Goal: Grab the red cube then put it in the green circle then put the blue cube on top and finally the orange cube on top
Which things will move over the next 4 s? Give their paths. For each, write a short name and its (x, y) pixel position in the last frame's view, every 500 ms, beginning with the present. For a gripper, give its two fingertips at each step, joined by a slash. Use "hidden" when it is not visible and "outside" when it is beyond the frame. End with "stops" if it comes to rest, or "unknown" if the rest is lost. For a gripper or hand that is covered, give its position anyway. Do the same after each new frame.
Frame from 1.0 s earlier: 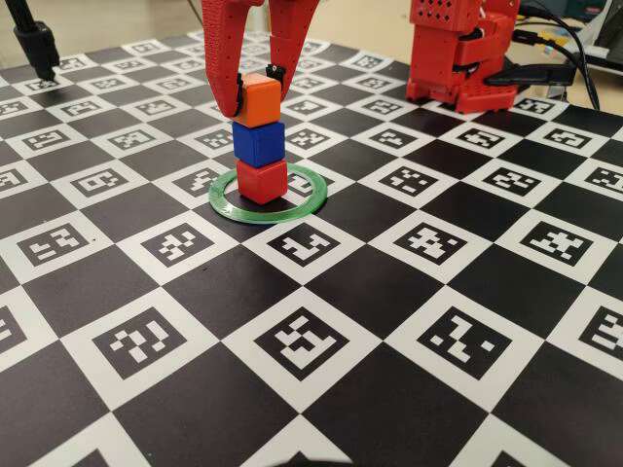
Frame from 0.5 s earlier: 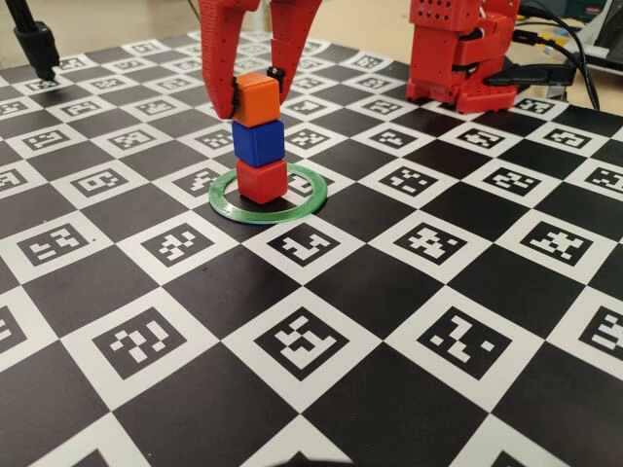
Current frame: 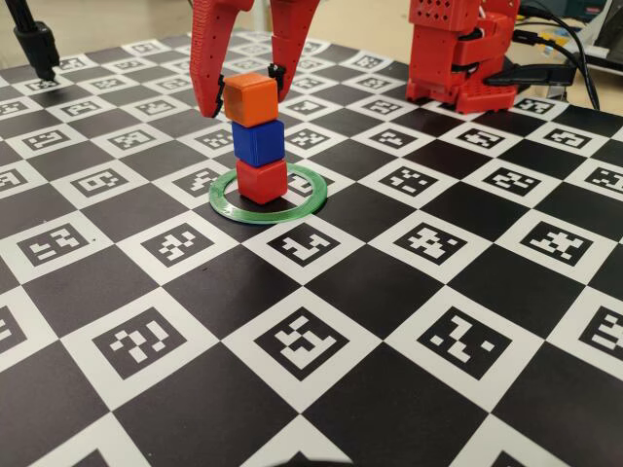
red robot gripper: (211, 117)/(278, 101) outside outside outside outside (341, 61)/(338, 59) (364, 108)/(359, 106) (377, 125)/(371, 124) (379, 126)/(374, 124)

